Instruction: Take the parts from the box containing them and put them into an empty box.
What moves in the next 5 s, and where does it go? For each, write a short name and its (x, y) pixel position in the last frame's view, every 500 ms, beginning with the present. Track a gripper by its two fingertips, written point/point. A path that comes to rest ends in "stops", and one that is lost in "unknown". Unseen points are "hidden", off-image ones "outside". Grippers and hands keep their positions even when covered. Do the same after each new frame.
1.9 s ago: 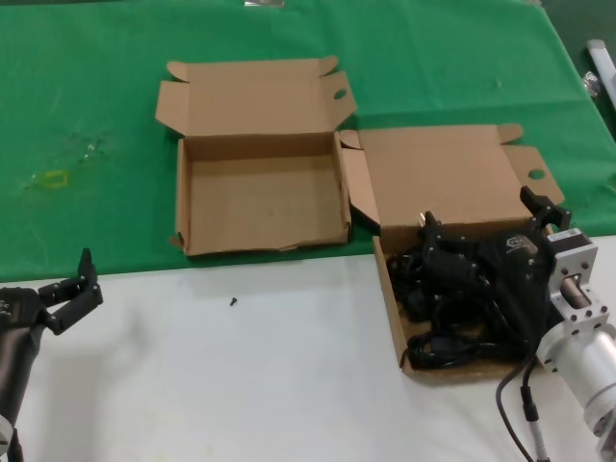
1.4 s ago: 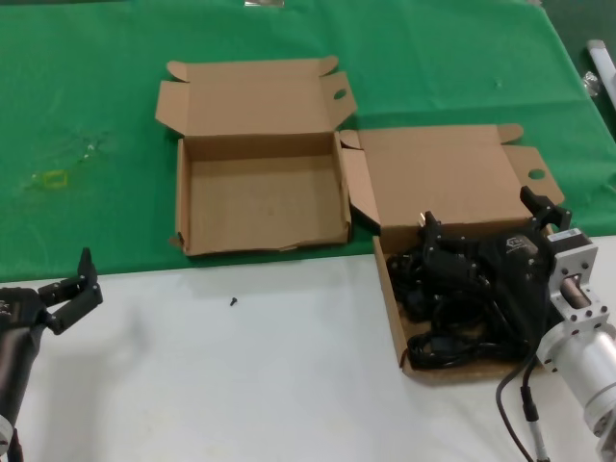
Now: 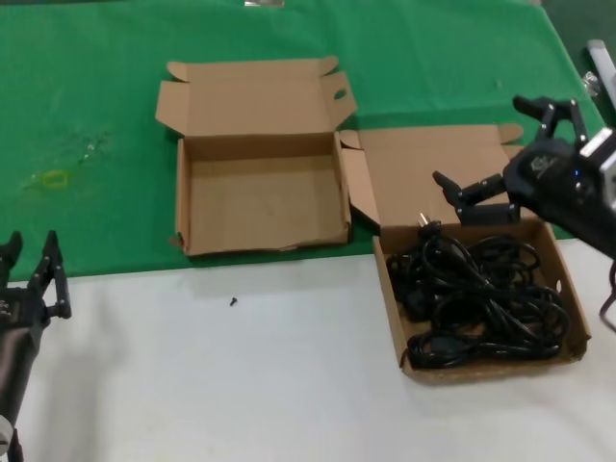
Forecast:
bundled black power cord: (493, 286) (493, 286) (493, 286) (493, 286) (493, 285) (494, 280) (491, 273) (487, 266) (481, 227) (443, 186) (388, 170)
robot's left gripper: (17, 242)/(56, 240) (31, 239)/(43, 239) stops
robot's right gripper: (441, 179)/(516, 106) (453, 253)/(479, 152) (504, 309)/(500, 212) (501, 313)/(499, 222) (491, 310)/(491, 229) (488, 296)/(488, 244) (486, 283)/(486, 256) (494, 272)/(493, 255) (501, 234)/(500, 223) (455, 186)/(455, 174) (375, 171)/(375, 160)

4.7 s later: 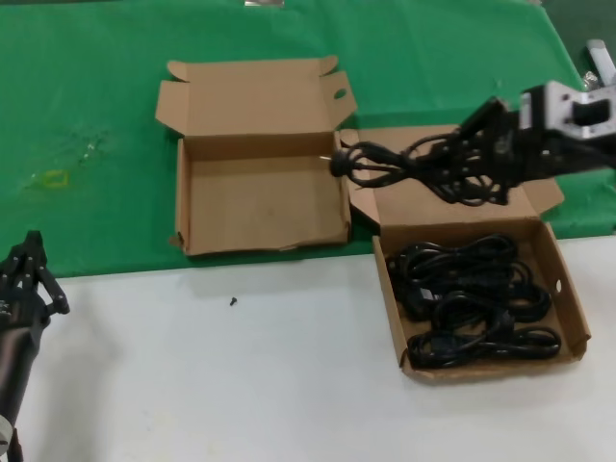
bundled black power cord: (419, 170) (368, 170) (318, 170) (268, 170) (268, 186) (269, 192) stops
robot's left gripper: (34, 239)/(41, 239) (34, 239)/(41, 239) (34, 239)/(41, 239) (34, 239)/(41, 239) (34, 239)/(41, 239) (34, 239)/(41, 239) (32, 239)/(42, 239) (23, 241)/(51, 239) (2, 246)/(68, 242) outside/(82, 248) outside/(87, 251)
robot's right gripper: (424, 174)/(424, 163) (344, 170)/(343, 159) (290, 171)/(289, 161) (274, 176)/(273, 165) (270, 180)/(269, 160) (278, 173)/(280, 133) (289, 176)/(299, 101) (288, 190)/(317, 108) (302, 197)/(352, 123) (333, 203)/(401, 144) (381, 211)/(463, 170)

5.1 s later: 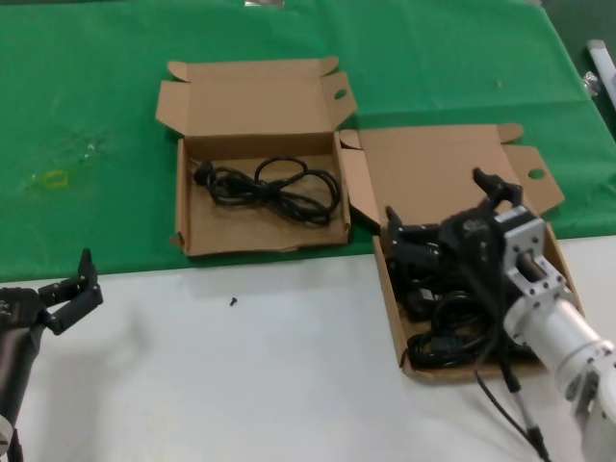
robot's right gripper: (393, 212)/(477, 176) (433, 219)/(524, 196) stops

